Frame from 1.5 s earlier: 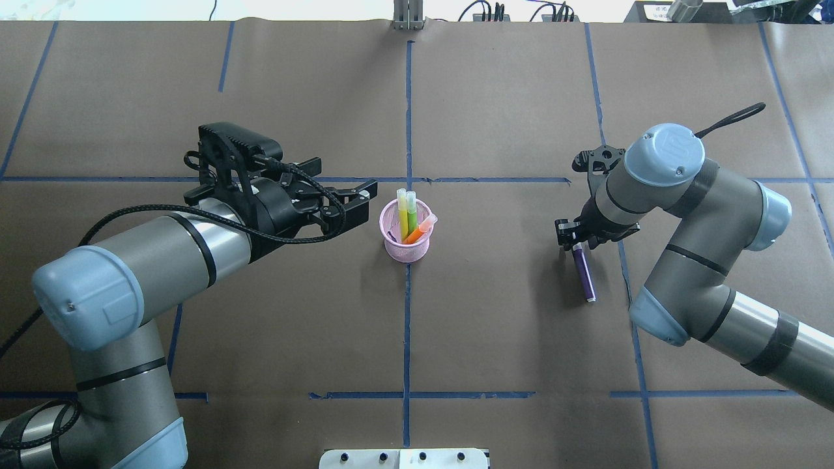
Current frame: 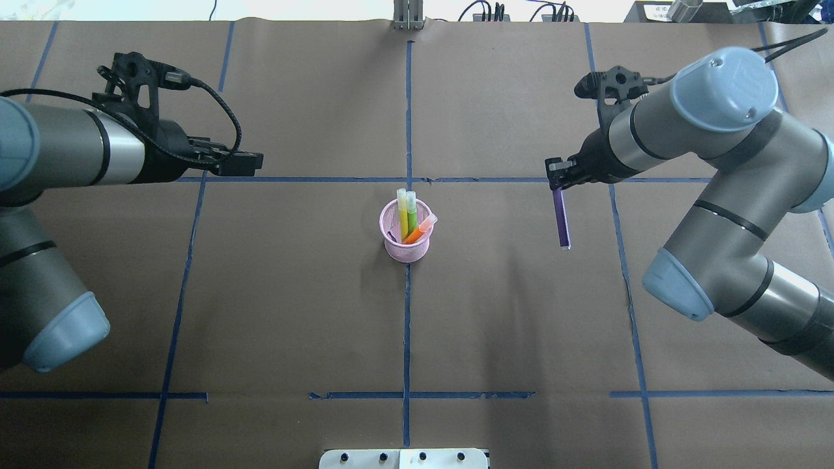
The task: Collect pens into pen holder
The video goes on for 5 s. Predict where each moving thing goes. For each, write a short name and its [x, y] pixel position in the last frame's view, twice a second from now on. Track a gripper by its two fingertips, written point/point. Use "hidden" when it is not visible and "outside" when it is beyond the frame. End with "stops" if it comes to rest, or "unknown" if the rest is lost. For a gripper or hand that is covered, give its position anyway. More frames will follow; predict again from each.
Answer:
purple highlighter: [560, 215] [509, 198] [458, 180] [417, 172] [405, 187] [399, 203] [403, 223] [408, 228] stops
robot's left gripper: [199, 146]/[248, 161] [172, 144]/[222, 158] [167, 141]/[218, 155] [165, 141]/[215, 154] [163, 142]/[214, 155] [163, 144]/[213, 157] [163, 145]/[213, 157] [157, 142]/[207, 154] [106, 130]/[155, 136] outside/[33, 108] outside
robot's right gripper: [548, 166]/[556, 166] [489, 127]/[498, 126] [429, 131]/[438, 130] [412, 157]/[421, 155] [395, 165]/[404, 162] [391, 178]/[399, 175] [381, 191]/[402, 184] [357, 195]/[407, 174] [402, 174]/[458, 155] [572, 148]/[631, 138] [748, 128]/[805, 115]

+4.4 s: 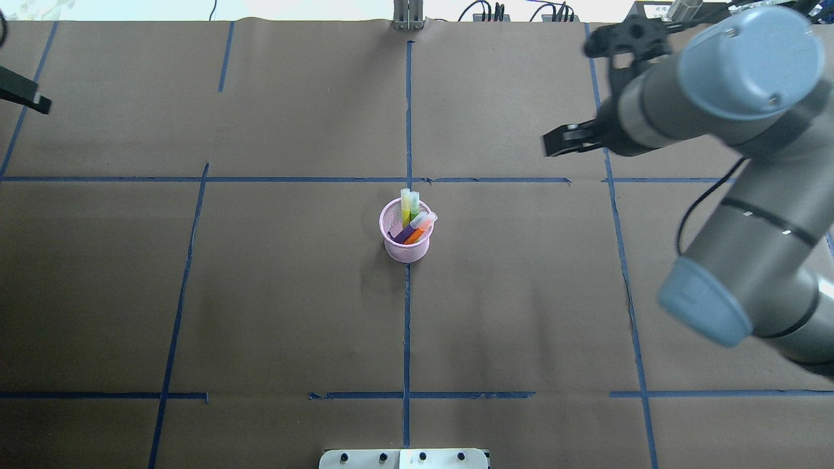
robot's left gripper: [2, 105]/[54, 110] outside outside outside outside outside outside stops
robot's right gripper: [540, 152]/[600, 141] [722, 131]/[781, 118] outside outside outside outside outside outside outside outside outside

